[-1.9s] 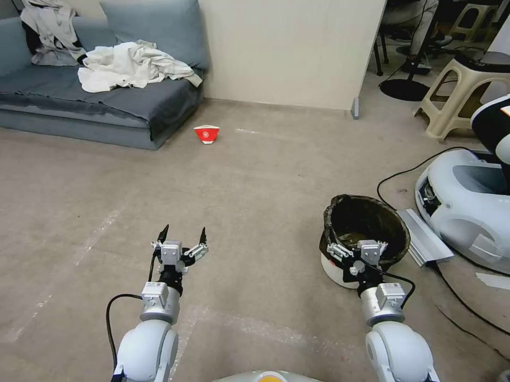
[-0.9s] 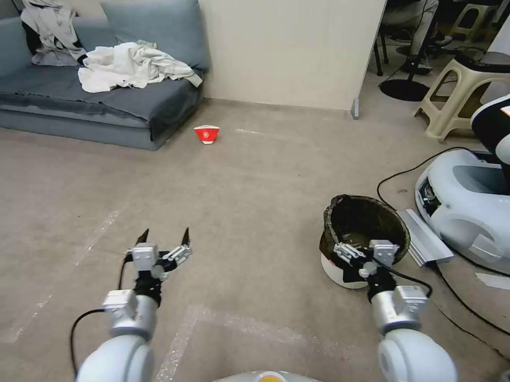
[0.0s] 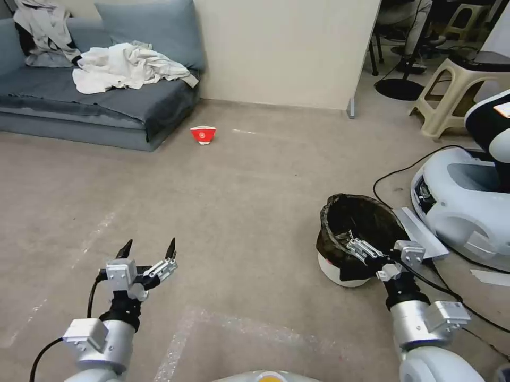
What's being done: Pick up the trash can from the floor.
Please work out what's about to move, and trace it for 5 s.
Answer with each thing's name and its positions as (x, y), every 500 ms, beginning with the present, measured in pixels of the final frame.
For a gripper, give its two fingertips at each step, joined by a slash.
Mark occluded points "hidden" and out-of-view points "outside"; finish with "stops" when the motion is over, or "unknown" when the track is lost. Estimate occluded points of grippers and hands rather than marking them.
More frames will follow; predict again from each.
trash can with black liner: (361, 240) (328, 231) (283, 224) (277, 224) (274, 226) (276, 233) (277, 244) (279, 254) (280, 261) stops
robot's left gripper: (133, 240)/(176, 238) (136, 241)/(179, 239) (136, 241)/(179, 239) (136, 241)/(178, 238) (137, 241)/(179, 239) (139, 240)/(181, 238) (139, 240)/(181, 238) (141, 240)/(182, 238) (144, 238)/(185, 237) (174, 231)/(209, 231) (201, 238)/(232, 238)

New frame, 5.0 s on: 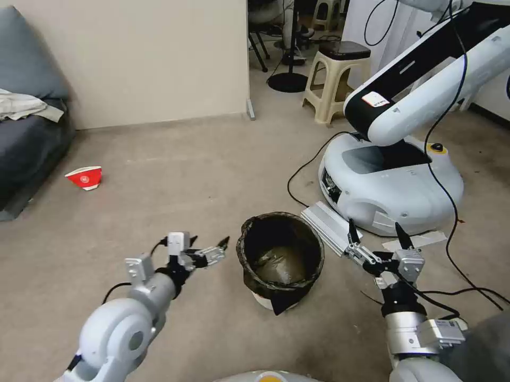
trash can with black liner: (280, 261) (280, 261) (280, 261) (280, 261) (280, 261) (280, 261) (277, 261) (276, 263) (267, 252) (258, 246) (252, 249)
robot's left gripper: (201, 238)/(232, 238) (227, 243)/(257, 245) (238, 240)/(267, 242) (240, 239)/(270, 240) (234, 241)/(264, 243) (234, 247)/(258, 248) (242, 250)/(248, 250) (244, 250)/(244, 250) (234, 236)/(235, 236) (223, 229)/(223, 229) (219, 233)/(219, 233)
robot's right gripper: (398, 221)/(353, 217) (408, 225)/(362, 220) (414, 227)/(367, 221) (416, 228)/(369, 222) (415, 228)/(368, 222) (416, 228)/(369, 222) (415, 229)/(369, 222) (416, 230)/(369, 223) (417, 228)/(370, 222) (415, 227)/(368, 221) (413, 227)/(366, 221)

